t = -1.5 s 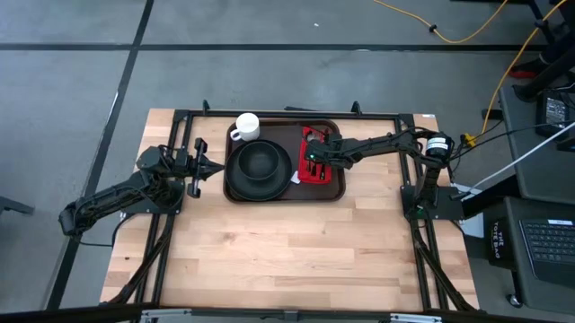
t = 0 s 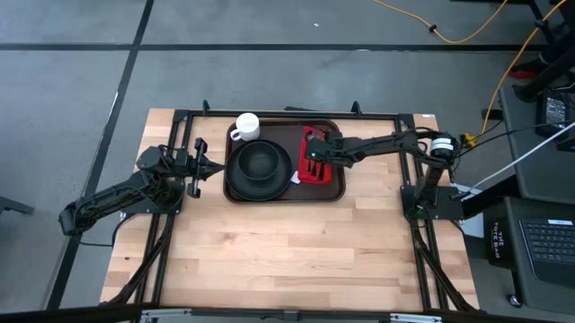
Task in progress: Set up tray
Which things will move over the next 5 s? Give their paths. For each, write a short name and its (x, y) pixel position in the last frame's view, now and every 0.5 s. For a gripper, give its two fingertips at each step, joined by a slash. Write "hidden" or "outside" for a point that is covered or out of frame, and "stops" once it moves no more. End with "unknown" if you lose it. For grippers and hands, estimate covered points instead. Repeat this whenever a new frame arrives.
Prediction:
robot's left gripper: (225, 167)/(225, 168) (225, 167)/(225, 168) (227, 169)/(227, 169) (230, 168)/(230, 168) (229, 170)/(229, 170) (230, 170)/(230, 171) (228, 160)/(228, 160) (224, 151)/(224, 151) stops
robot's right gripper: (320, 153)/(326, 154) (326, 144)/(332, 144) (330, 159)/(331, 158) (330, 168)/(330, 167) (333, 172)/(333, 172) (344, 178)/(345, 178) (358, 191)/(357, 190) (362, 207)/(362, 207) (363, 210)/(362, 207) (370, 211)/(369, 208) (367, 213)/(366, 210)

